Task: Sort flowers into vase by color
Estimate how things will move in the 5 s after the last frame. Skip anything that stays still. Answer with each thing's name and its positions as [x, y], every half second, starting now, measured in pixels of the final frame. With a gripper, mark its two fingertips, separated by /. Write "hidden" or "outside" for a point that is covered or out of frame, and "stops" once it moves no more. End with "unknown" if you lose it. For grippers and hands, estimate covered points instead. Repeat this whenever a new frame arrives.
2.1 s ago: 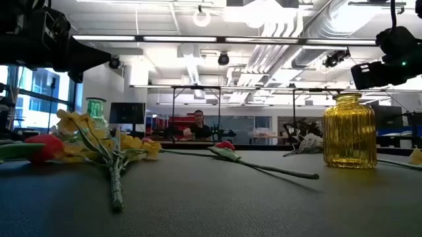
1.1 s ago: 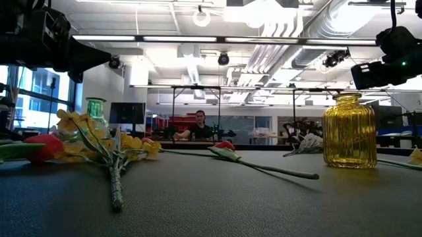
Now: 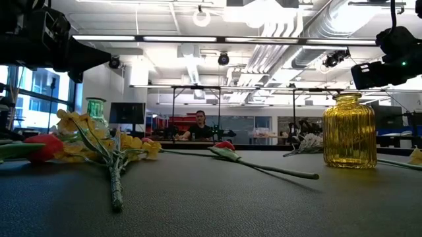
red tulip with green stem: [369, 156] [369, 156] [369, 156] [369, 156] [369, 156] [369, 156] [357, 140] [339, 32] [343, 32] [341, 28] [332, 26]
left gripper: [111, 55]/[111, 59] [111, 54]/[111, 58] [111, 51]/[111, 55] [111, 45]/[111, 49] [111, 45]/[111, 49] [105, 32]/[105, 37] stops
right gripper: [352, 70]/[358, 88] [342, 69]/[347, 77] [331, 72]/[335, 76] [321, 88]/[330, 94] [332, 129]/[349, 132] [343, 151]/[349, 153] [343, 135]/[348, 137] [319, 5]/[324, 10] [325, 0]/[330, 3] outside outside

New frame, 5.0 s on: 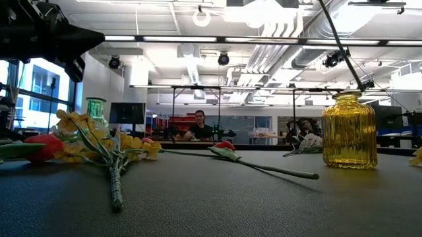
red tulip with green stem: [332, 26] [326, 28] [322, 28] [316, 31] [324, 26] [319, 36] [313, 44] [313, 46] [310, 48] stops
left gripper: [104, 35]/[104, 40] [104, 35]/[104, 40] [104, 35]/[104, 40] [104, 35]/[104, 40] [104, 36]/[104, 41] [104, 36]/[104, 41] [104, 38]/[104, 42] [106, 35]/[106, 39] [111, 23]/[111, 28] outside outside
right gripper: outside [307, 0]/[311, 2] [303, 0]/[307, 3] [299, 0]/[304, 4] outside [299, 0]/[303, 4] [290, 2]/[295, 8] outside outside outside outside

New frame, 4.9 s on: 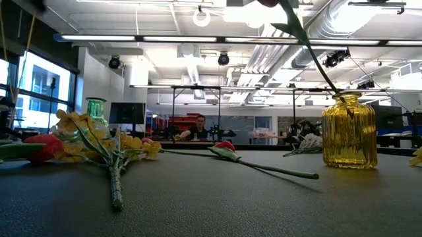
white flower bunch: [53, 142] [53, 142] [53, 142] [53, 142] [60, 127] [80, 92] [99, 57] [109, 31] [105, 17] [102, 20] [101, 34]
left gripper: outside outside outside [13, 145]/[3, 146] [21, 132]/[15, 134] [52, 98]/[48, 101] [84, 64]/[80, 68] [104, 34]/[101, 39] [108, 11]/[107, 16] [106, 20]/[104, 27] [102, 44]/[101, 51]

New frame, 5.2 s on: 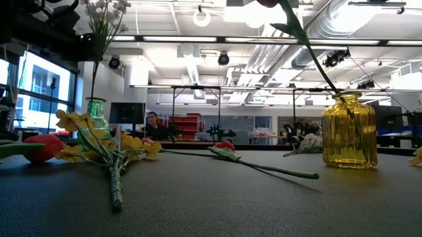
white flower bunch: [102, 41] [99, 47] [93, 65] [97, 70] [96, 74] [88, 75] [80, 76] stops
left gripper: [102, 51]/[101, 58] [101, 57]/[100, 63] [103, 71]/[92, 71] [96, 71]/[85, 74] [92, 71]/[80, 75] outside outside outside [150, 26]/[150, 45] [161, 49]/[158, 61] [165, 54]/[161, 63]
right gripper: outside outside outside outside outside outside outside outside [228, 0]/[235, 29] [251, 95]/[273, 109] [283, 155]/[301, 158]

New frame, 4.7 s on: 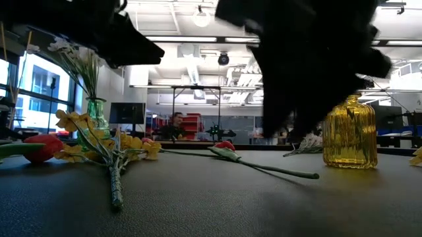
red tulip with green stem: [254, 161] [254, 163] [260, 167] [270, 171] [274, 172] [274, 172] hidden hidden hidden hidden [322, 3]
left gripper: [164, 53]/[160, 62] [166, 55]/[162, 64] [167, 56]/[163, 65] [167, 54]/[163, 65] [168, 48]/[165, 61] [167, 42]/[166, 57] [163, 39]/[165, 54] [158, 36]/[163, 51] outside outside outside
right gripper: [267, 138]/[293, 142] [293, 167]/[306, 170] outside [344, 94]/[359, 109] [288, 110]/[298, 119] [248, 152]/[254, 157] outside outside outside outside outside

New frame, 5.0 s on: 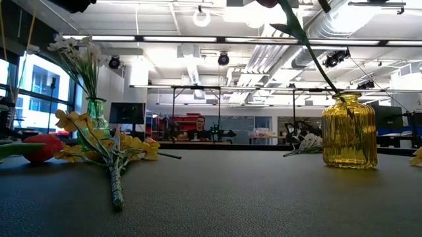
red tulip with green stem: [322, 3] [335, 5] [238, 20] [199, 30] [200, 29] hidden [332, 8] [338, 16] [340, 35] [340, 56] [342, 74]
left gripper: outside outside outside [206, 0]/[208, 0] [209, 2]/[209, 6] [210, 27]/[208, 39] [221, 49]/[218, 62] [224, 51]/[220, 65] [223, 47]/[219, 63] [222, 44]/[219, 61] [224, 41]/[221, 59]

